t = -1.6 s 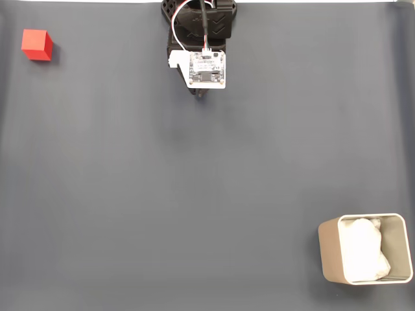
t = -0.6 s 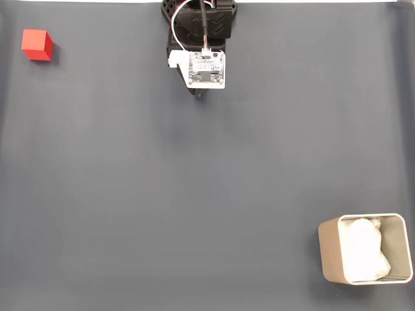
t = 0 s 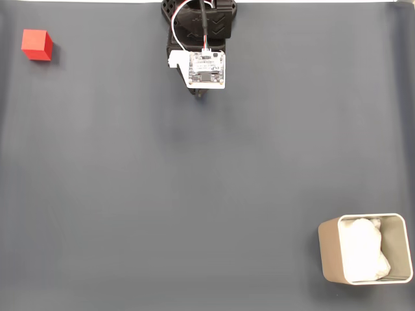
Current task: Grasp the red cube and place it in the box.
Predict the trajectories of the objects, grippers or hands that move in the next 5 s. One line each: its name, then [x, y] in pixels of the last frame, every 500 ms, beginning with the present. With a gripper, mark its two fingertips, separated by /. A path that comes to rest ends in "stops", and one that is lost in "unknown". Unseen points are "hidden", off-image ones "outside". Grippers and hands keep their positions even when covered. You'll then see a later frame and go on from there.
black robot gripper: [194, 94]/[200, 97] [193, 107]/[200, 109] [193, 121]/[200, 122] [180, 123]/[188, 124] [165, 122]/[173, 124] [124, 106]/[131, 110] [77, 87]/[82, 93] [44, 42]/[47, 49] [34, 20]/[37, 25] [33, 9]/[34, 19] [36, 10]/[33, 37]

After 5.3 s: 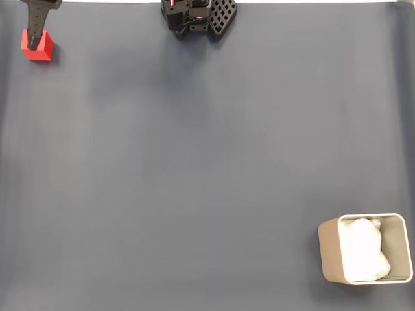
black robot gripper: [38, 13]/[32, 49] [27, 18]/[18, 57] [30, 22]/[20, 60] [32, 26]/[21, 63] [34, 29]/[23, 65] [37, 31]/[25, 67] [41, 34]/[31, 70] [43, 36]/[35, 76] [44, 38]/[36, 80] stops

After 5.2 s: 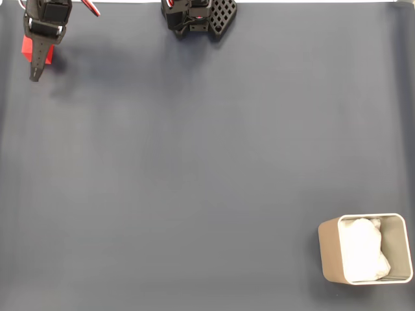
red cube: [38, 49] [35, 50] [31, 56] [63, 97] [104, 146] [161, 186] [283, 192] [356, 205] [387, 224] [385, 238] [379, 242]
black robot gripper: [43, 40]/[34, 81] [40, 41]/[32, 66] [34, 47]/[29, 69] [60, 87]/[68, 107] [94, 136]/[119, 152] [145, 178]/[183, 188] [264, 190]/[303, 185] [337, 209]/[374, 195] [371, 230]/[404, 213] [371, 244]/[401, 227] [366, 249]/[395, 232]

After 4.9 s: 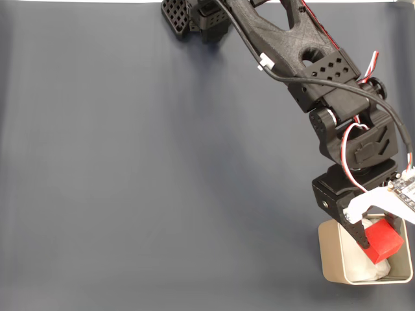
red cube: [380, 241] [377, 247] [374, 252] [372, 256] [372, 256] [367, 254] [357, 254] [353, 254] stops
black robot gripper: [366, 247]/[396, 231] [363, 253]/[392, 236] [359, 258]/[388, 242] [357, 261]/[386, 245] [357, 262]/[385, 245] [359, 260]/[398, 235] [362, 260]/[407, 228] [362, 260]/[407, 228] [362, 260]/[407, 228] [354, 258]/[393, 231] [335, 252]/[360, 239]

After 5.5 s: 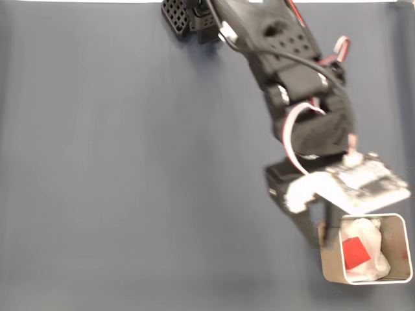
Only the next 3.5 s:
black robot gripper: [316, 247]/[327, 246] [233, 200]/[243, 200] [206, 155]/[214, 155] [199, 135]/[207, 135] [198, 124]/[206, 124] [197, 113]/[204, 114] [197, 104]/[203, 105] [196, 94]/[202, 97]

